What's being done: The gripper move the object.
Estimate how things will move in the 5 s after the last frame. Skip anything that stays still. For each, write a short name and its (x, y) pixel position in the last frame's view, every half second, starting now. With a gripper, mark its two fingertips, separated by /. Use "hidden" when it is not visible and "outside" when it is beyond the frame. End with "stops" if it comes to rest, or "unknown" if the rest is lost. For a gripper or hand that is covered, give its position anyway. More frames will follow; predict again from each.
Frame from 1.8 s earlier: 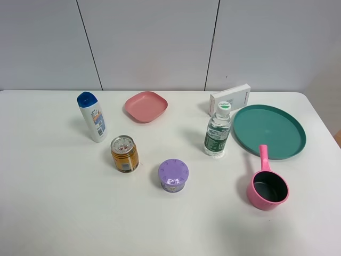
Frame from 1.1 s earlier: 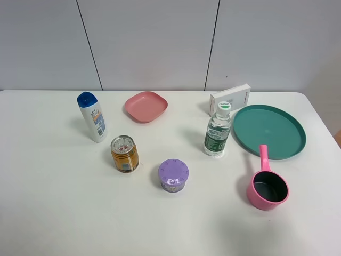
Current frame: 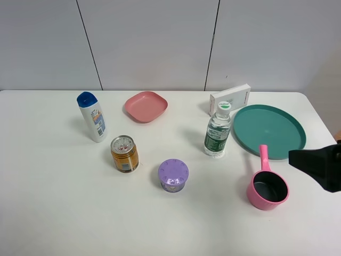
black robot gripper: (290, 163)/(289, 153) (250, 117)/(248, 108) (209, 72)/(206, 64) (137, 88)/(134, 79) (116, 131)/(123, 114) (107, 155)/(121, 134) (108, 161)/(125, 139) (110, 163)/(126, 143) (114, 161)/(125, 145) stops

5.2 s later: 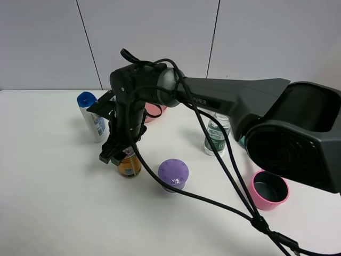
gold drink can: (127, 159) (129, 144) (151, 121) (177, 91) (216, 70) (261, 78) (292, 105) (289, 118) (280, 127) (277, 131) (277, 131)
black robot gripper: (117, 164)/(128, 148) (119, 149)/(130, 134) (139, 124)/(152, 110) (165, 91)/(177, 78) (205, 68)/(218, 58) (250, 76)/(262, 67) (280, 102)/(291, 93) (278, 116)/(289, 107) (270, 124)/(280, 116) (274, 119)/(282, 110) (285, 107)/(290, 96)

